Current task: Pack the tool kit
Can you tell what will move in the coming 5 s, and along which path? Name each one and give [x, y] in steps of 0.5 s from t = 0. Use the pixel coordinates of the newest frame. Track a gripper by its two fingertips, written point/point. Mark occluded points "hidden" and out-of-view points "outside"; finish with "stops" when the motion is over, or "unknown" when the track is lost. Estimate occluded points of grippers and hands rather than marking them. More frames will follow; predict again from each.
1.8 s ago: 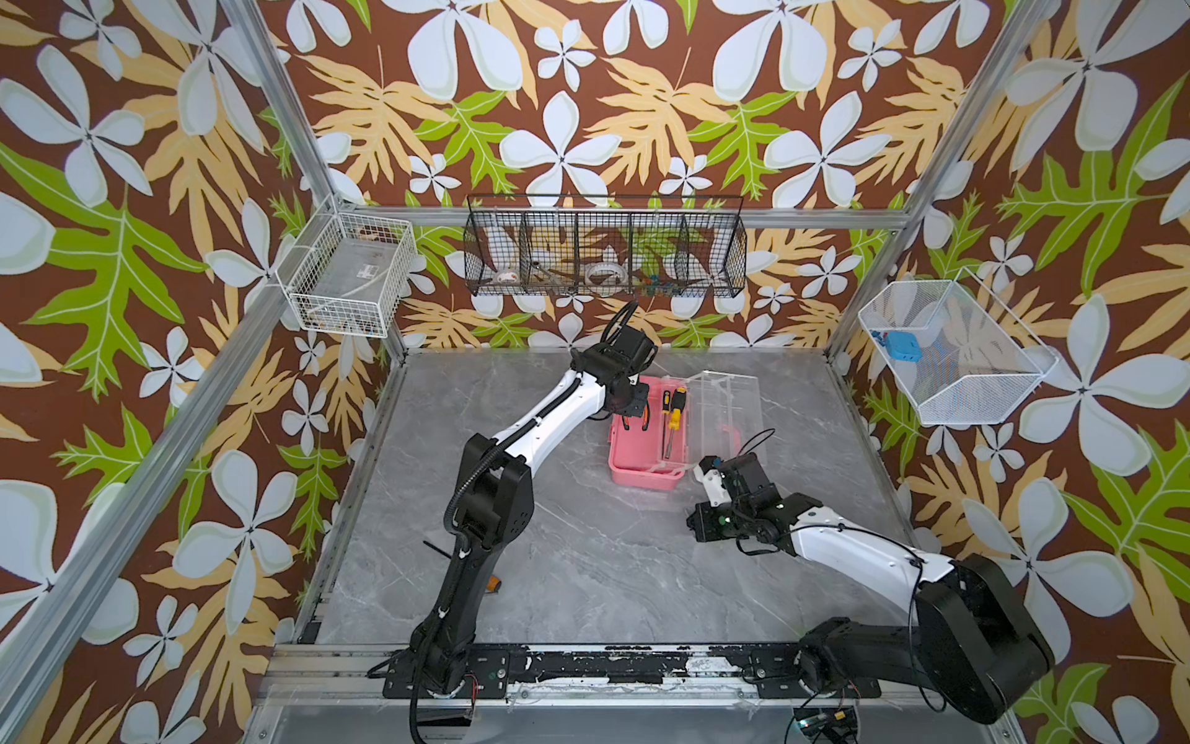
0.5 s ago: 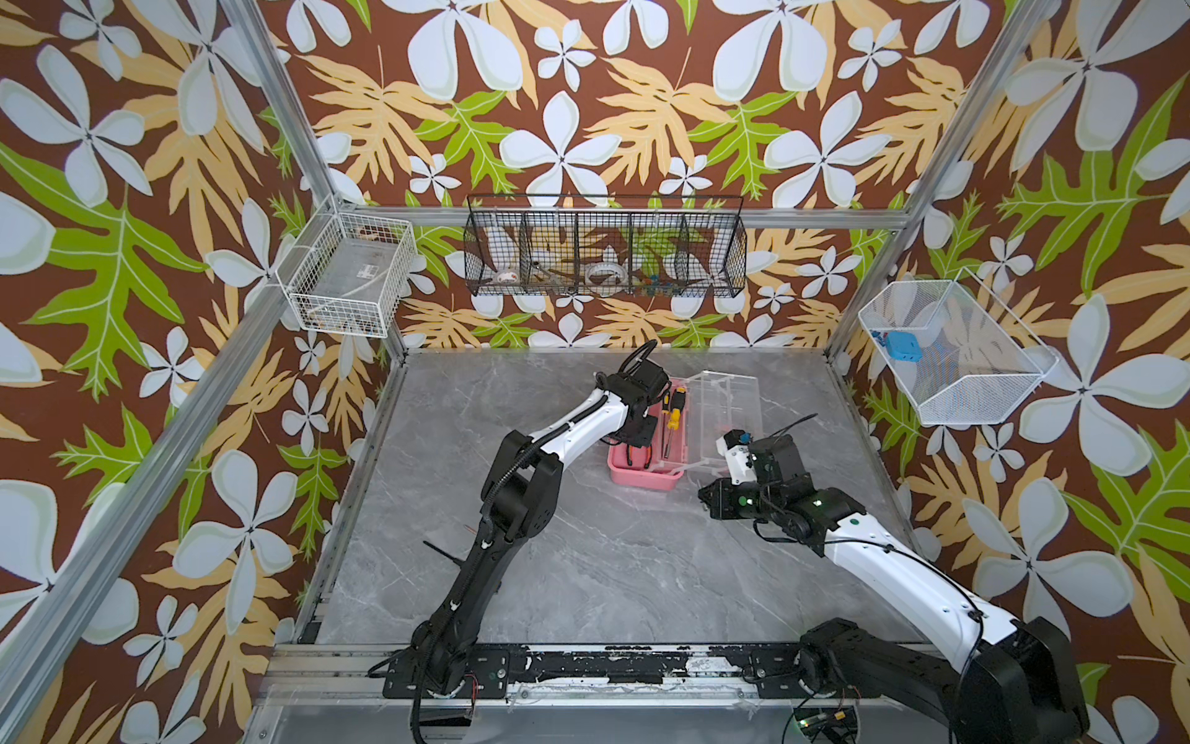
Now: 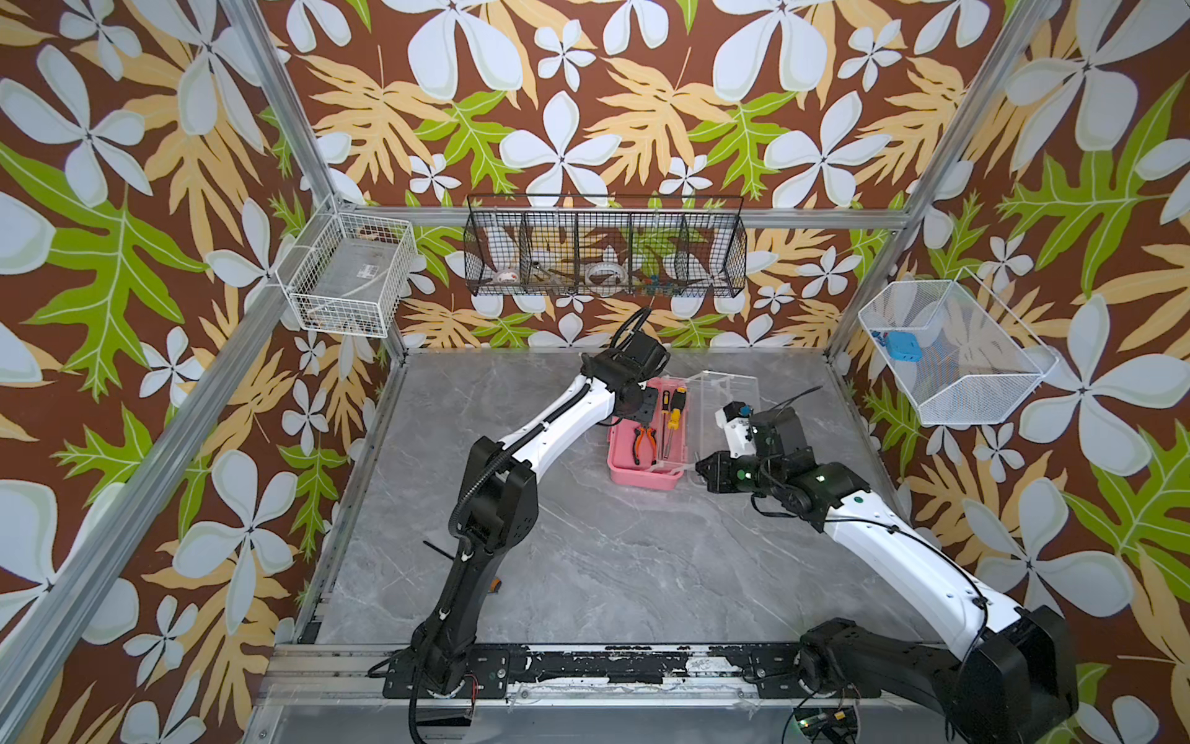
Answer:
long orange-handled screwdriver: [467, 567] [467, 567] [467, 567] [467, 567] [467, 567] [467, 567] [467, 567] [467, 567] [472, 526] [557, 443] [630, 413]
robot's left gripper: [627, 407]/[646, 411] [588, 413]/[612, 415] [602, 447]/[623, 446] [604, 448]/[625, 446] [540, 433]/[560, 428] [472, 528]/[499, 510] [476, 584]/[493, 567] [484, 582]/[494, 572] [486, 537]/[495, 528] [542, 472]/[553, 467] [624, 448]/[636, 449]
robot's right gripper: [697, 467]/[698, 467] [718, 411]/[718, 411] [745, 414]/[746, 414] [738, 418]/[750, 420] [718, 393]/[736, 392] [610, 474]/[623, 464] [611, 484]/[624, 473] [614, 486]/[627, 475] [619, 486]/[632, 474] [677, 444]/[693, 440] [681, 429]/[697, 429]

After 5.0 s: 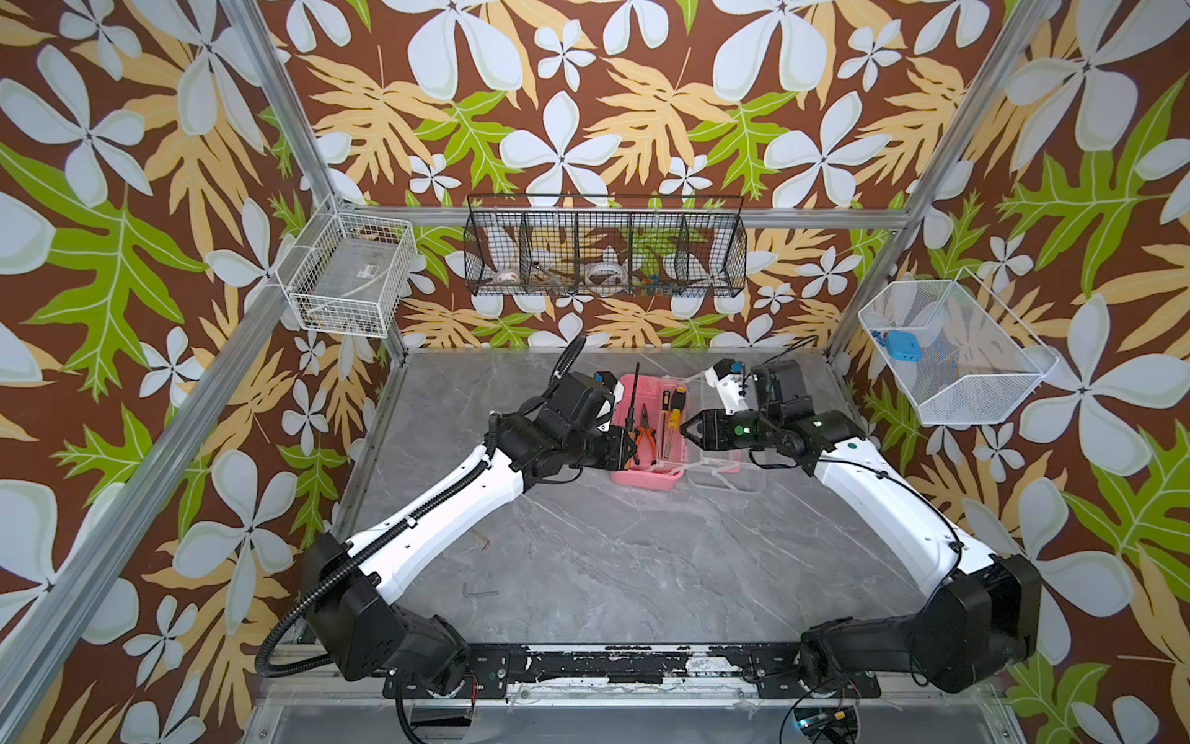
long orange-handled screwdriver: [630, 413] [557, 516] [554, 521] [558, 517] [578, 498] [582, 484] [584, 487] [584, 500] stops
robot's left gripper: [624, 448]/[636, 449] [561, 540]/[572, 535] [567, 541]/[577, 535] [569, 535]/[587, 524] [554, 464]/[563, 458] [565, 454]/[569, 451] [560, 469]/[564, 467] [546, 518]/[550, 516] [553, 542]/[559, 539] [574, 495]/[604, 490] [582, 498]/[606, 500]
robot's right gripper: [681, 429]/[697, 429] [655, 462]/[671, 456] [662, 475]/[680, 469] [652, 490]/[669, 482] [628, 516]/[638, 508] [616, 522]/[619, 521] [609, 512]/[612, 510] [603, 502]/[611, 498] [603, 501]/[611, 497] [643, 472]/[654, 469] [678, 462]/[691, 460]

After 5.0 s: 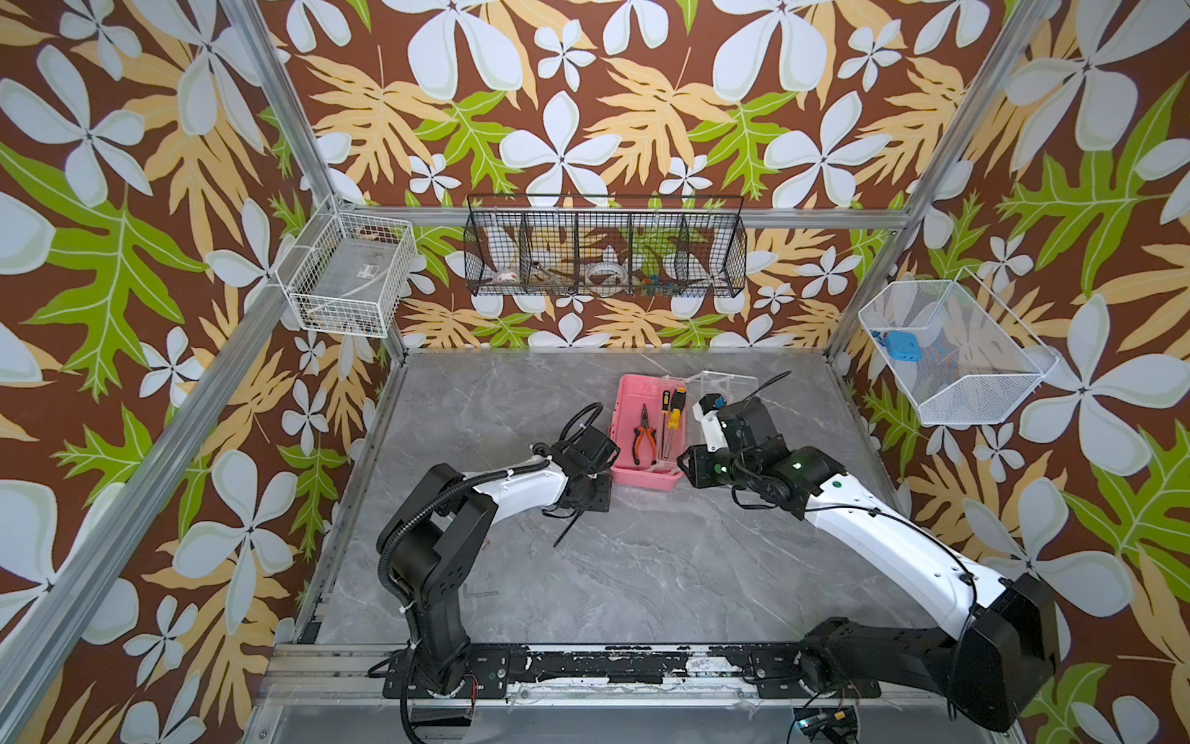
long orange-handled screwdriver: [582, 508] [596, 518] [624, 480] [678, 423] [694, 425] [686, 419] [689, 423] [700, 425] stops
robot's left gripper: [582, 498]/[606, 500] [599, 500]/[607, 501] [619, 460]/[629, 461] [687, 407]/[696, 408] [695, 409]/[704, 409] [686, 402]/[695, 401] [683, 408]/[698, 404] [686, 397]/[702, 393] [658, 430]/[670, 428] [664, 451]/[677, 451] [688, 457]/[697, 457]
robot's right gripper: [678, 461]/[691, 460] [688, 454]/[701, 453] [699, 436]/[713, 435] [714, 440]/[729, 439] [713, 446]/[728, 445] [715, 451]/[730, 450] stops

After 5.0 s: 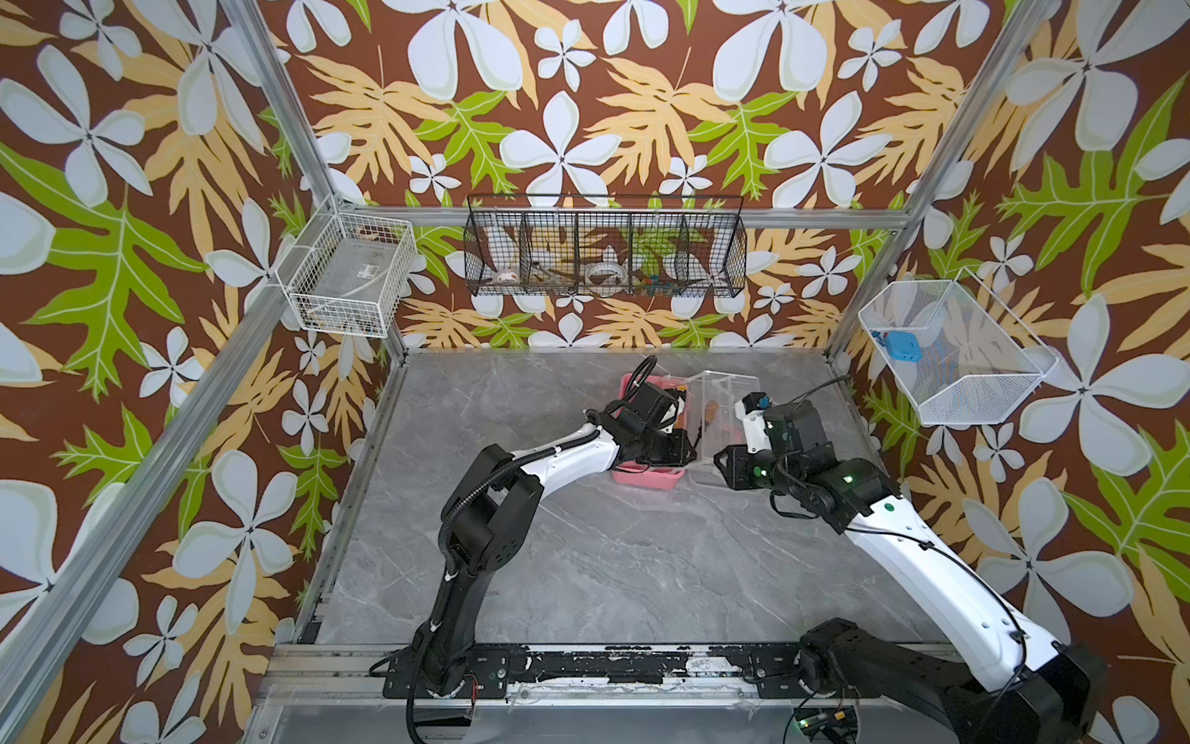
robot's left gripper: [688, 457]/[697, 457] [695, 454]/[696, 453] [690, 447]/[704, 445] [672, 422]/[687, 421] [512, 476]/[527, 469] [473, 549]/[484, 540] [480, 541]/[489, 535] [485, 530]/[486, 529] [534, 456]/[535, 455] [658, 403]/[659, 403] [704, 425]/[706, 425]
robot's right gripper: [715, 459]/[729, 458] [715, 462]/[729, 461] [715, 465]/[730, 464] [699, 456]/[716, 453] [599, 485]/[609, 474] [607, 493]/[617, 482] [612, 495]/[622, 485] [617, 496]/[627, 485] [661, 455]/[675, 449] [735, 445]/[749, 445] [717, 436]/[732, 438]

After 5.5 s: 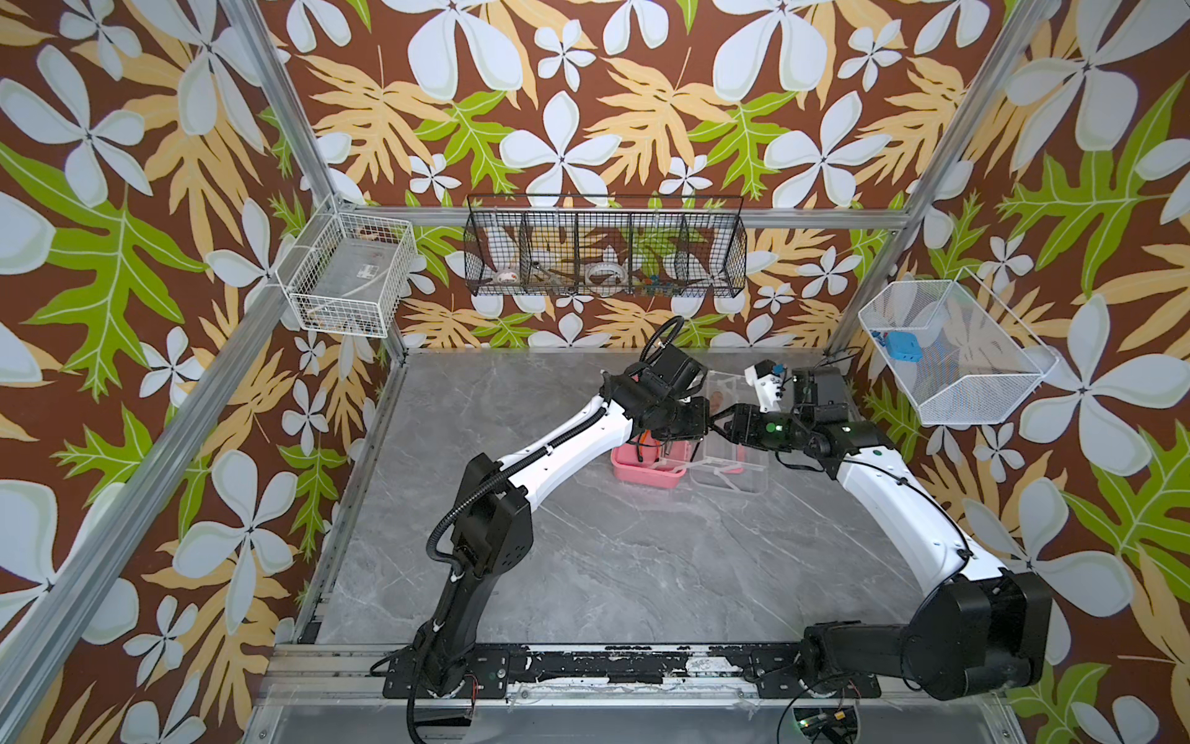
robot's left gripper: [704, 429]/[706, 429] [706, 431]/[707, 431] [711, 432]/[712, 432] [698, 434]/[727, 431] [624, 440]/[654, 433] [582, 451]/[603, 445] [500, 558]/[526, 543] [481, 609]/[504, 590] [482, 607]/[488, 602] [509, 558]/[511, 557] [584, 472]/[585, 472]
robot's right gripper: [708, 422]/[723, 426] [704, 418]/[715, 423] [703, 418]/[706, 419] [710, 407]/[711, 408] [719, 410]/[720, 410] [710, 393]/[725, 396] [678, 403]/[695, 400] [682, 410]/[699, 406] [680, 412]/[697, 409] [679, 413]/[696, 410] [676, 426]/[692, 426]

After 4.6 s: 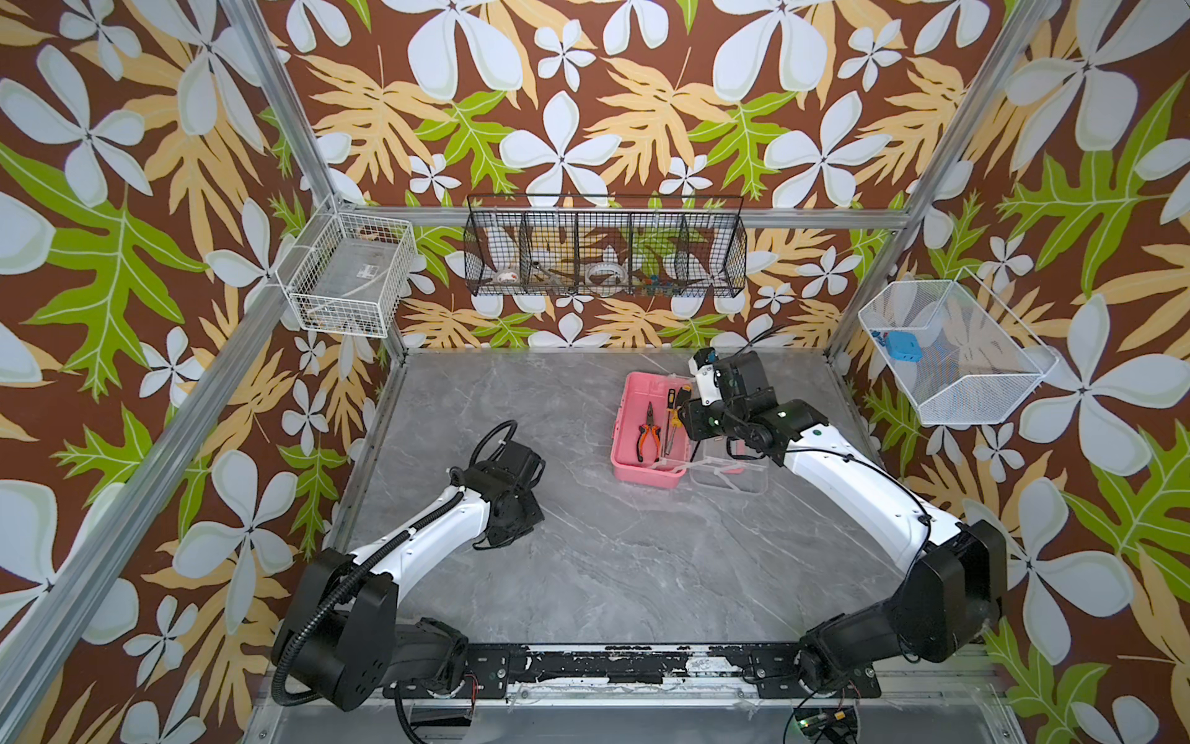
robot's left gripper: [525, 529]/[526, 528] [597, 460]/[598, 460] [631, 452]/[633, 452] [637, 455]/[638, 455] [639, 454]/[640, 453] [617, 453]/[655, 446] [591, 460]/[629, 451] [578, 462]/[616, 452] [549, 445]/[590, 432] [485, 416]/[532, 400] [518, 408]/[557, 400]
robot's right gripper: [679, 414]/[696, 410] [668, 430]/[685, 433] [626, 430]/[651, 429] [625, 426]/[639, 425] [626, 427]/[626, 427] [677, 403]/[677, 403] [716, 386]/[717, 386] [711, 388]/[726, 387] [726, 369]/[754, 369] [749, 385]/[786, 384] [779, 431]/[796, 437]

